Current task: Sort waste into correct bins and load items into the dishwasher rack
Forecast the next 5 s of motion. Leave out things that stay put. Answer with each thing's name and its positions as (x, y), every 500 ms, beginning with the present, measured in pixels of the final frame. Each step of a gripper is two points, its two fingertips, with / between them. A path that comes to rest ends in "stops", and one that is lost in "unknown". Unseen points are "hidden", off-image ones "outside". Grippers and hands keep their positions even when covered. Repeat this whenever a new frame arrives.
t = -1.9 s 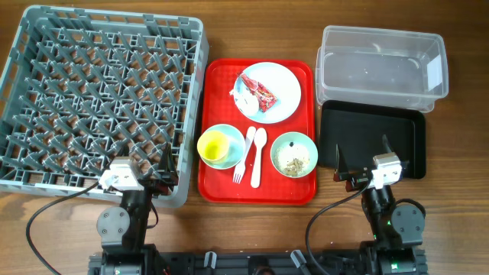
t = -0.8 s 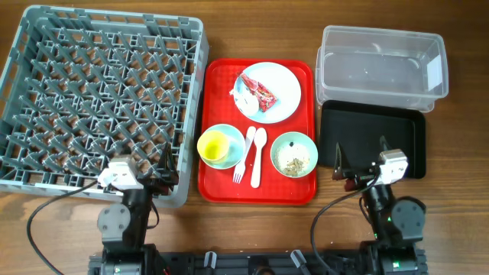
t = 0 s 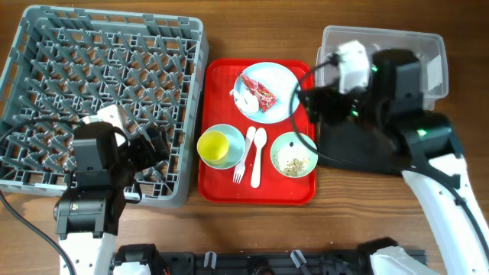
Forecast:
crumpled white napkin: (245, 101) (245, 101) (280, 49) (335, 72) (346, 80) stops
red snack wrapper: (260, 92) (260, 92) (265, 88) (266, 86) (266, 86) (265, 91) (346, 61) hidden (375, 73) stops
pale green bowl: (294, 154) (294, 154) (294, 154) (294, 154) (294, 154) (294, 154) (294, 154) (294, 154) (294, 154) (294, 152) (335, 133)
rice and food scraps: (293, 160) (293, 160) (293, 160) (293, 160) (293, 160) (293, 160) (293, 160) (293, 160) (293, 160) (293, 159) (337, 140)
robot's right gripper: (301, 95)/(335, 83) (246, 104)/(268, 95) (264, 79)/(265, 79) (342, 38)/(365, 45) (252, 86)/(278, 69) (260, 92)/(266, 89) (351, 43)/(351, 43) (355, 57)/(390, 75) (265, 151)/(287, 147) (271, 158)/(273, 158) (306, 122)/(307, 122)

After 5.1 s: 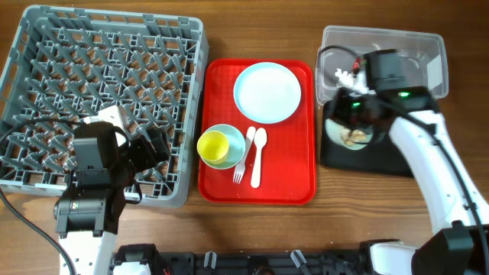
pale green bowl: (349, 128) (358, 118) (361, 109) (361, 125) (366, 103) (344, 88) (274, 82) (269, 90) stops
rice and food scraps: (352, 134) (361, 140) (355, 134) stops
yellow cup: (214, 147) (214, 147) (214, 147) (214, 147) (214, 147) (214, 147) (214, 147) (214, 147) (214, 147) (256, 100) (256, 97)
robot's left gripper: (126, 144)/(163, 132) (126, 144)/(163, 132) (126, 144)/(163, 132) (126, 144)/(163, 132) (126, 144)/(163, 132) (126, 144)/(163, 132) (126, 144)/(164, 132) (126, 145)/(164, 132) (126, 145)/(164, 132) (138, 138)/(173, 128) (225, 91)/(239, 108)
robot's right gripper: (328, 114)/(328, 115) (361, 102)/(361, 102) (372, 94)/(372, 94) (367, 118)/(367, 118) (366, 87)/(366, 88) (348, 75)/(348, 76) (262, 86)/(262, 86) (250, 112)/(277, 98) (218, 156)/(237, 148) (268, 99)/(268, 99) (270, 97)/(270, 97)

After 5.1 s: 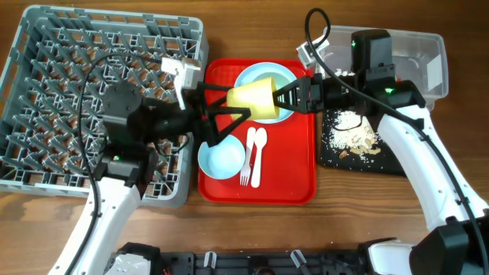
yellow cup: (254, 99) (240, 104) (244, 96) (246, 94) (245, 97) (245, 100) (201, 105) (113, 139) (114, 153) stops
light blue bowl: (222, 156) (222, 156) (222, 156) (222, 156) (222, 156) (222, 156) (222, 156) (222, 156) (222, 156) (222, 156) (212, 129)
robot's left gripper: (235, 91)/(247, 112) (246, 98)/(257, 119) (238, 99)/(247, 112) (238, 100)/(246, 111) (234, 92)/(247, 108) (237, 98)/(244, 107) (194, 103)/(207, 101) (103, 149)/(122, 135) (107, 130)/(142, 109) (232, 144)/(265, 151) (253, 138)/(253, 138)
robot's right gripper: (268, 100)/(268, 100) (253, 105)/(253, 105) (255, 100)/(255, 100) (255, 100)/(256, 100) (255, 104)/(255, 104) (252, 104)/(253, 105) (265, 101)/(278, 105) (306, 112)/(326, 115) (307, 116)/(333, 121) (333, 120)/(373, 130) (333, 120)/(373, 130)

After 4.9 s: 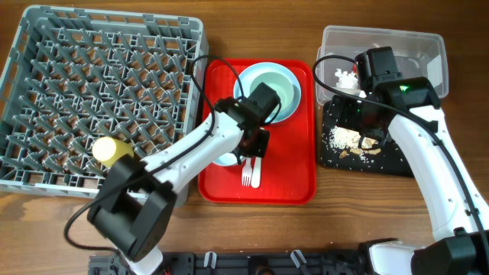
pale green bowl: (271, 92) (271, 92) (271, 92) (271, 92) (271, 92) (271, 92) (259, 82) (238, 66) (218, 49) (180, 52) (179, 60)
light blue bowl: (225, 144) (161, 73) (138, 70) (128, 81) (123, 85) stops
robot's left gripper: (251, 149)/(251, 149) (180, 69)/(180, 69) (140, 63)/(140, 61) (116, 89)/(121, 72) (75, 89)/(94, 70) (221, 66)/(256, 77) (273, 95)/(298, 109) (282, 110)/(283, 110) (255, 55)/(255, 55) (178, 45)/(178, 45) (181, 47)/(181, 47)
robot's right gripper: (333, 120)/(373, 130) (333, 120)/(373, 130) (333, 120)/(373, 130) (333, 120)/(372, 130) (332, 120)/(372, 130) (370, 115)/(407, 135) stops

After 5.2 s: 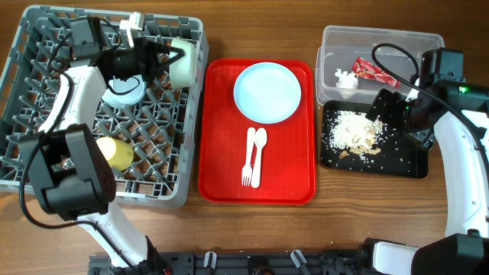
pale green bowl: (183, 63) (173, 72) (170, 77) stops
white plastic spoon: (258, 157) (258, 157) (258, 157) (258, 157) (258, 157) (258, 157) (265, 158) (267, 158) (256, 152) (212, 138) (174, 132)
robot's left gripper: (184, 53)/(184, 53) (164, 60)/(166, 52) (135, 62)/(139, 44) (213, 105)/(247, 101) (251, 142)/(284, 145) (255, 149)/(285, 152) (265, 156)/(278, 158) (267, 156)/(272, 157) (270, 154)/(270, 154) (193, 122)/(193, 122) (163, 122)/(186, 122)

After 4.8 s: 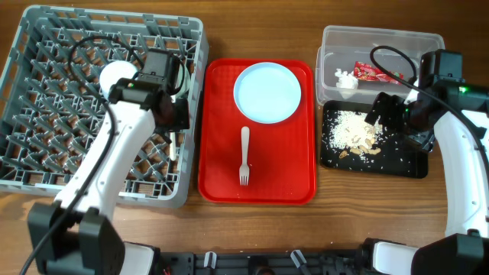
white plastic spoon: (173, 131) (176, 135) (178, 139) (180, 144) stops
white plastic fork: (244, 157) (245, 157) (246, 157) (246, 157) (220, 148) (195, 139) (170, 147) stops
light blue plate: (267, 92) (267, 92) (267, 92) (267, 92) (267, 92) (267, 92) (267, 92) (267, 92) (266, 92) (258, 91) (206, 86)
robot's left gripper: (172, 122)/(174, 122) (197, 109)/(223, 107) (237, 172)/(261, 171) (243, 174)/(256, 173) (250, 172)/(250, 172) (218, 141)/(218, 141) (167, 128)/(184, 127) (235, 76)/(259, 86) (274, 115)/(289, 128) (283, 121)/(283, 121) (232, 84)/(232, 84)

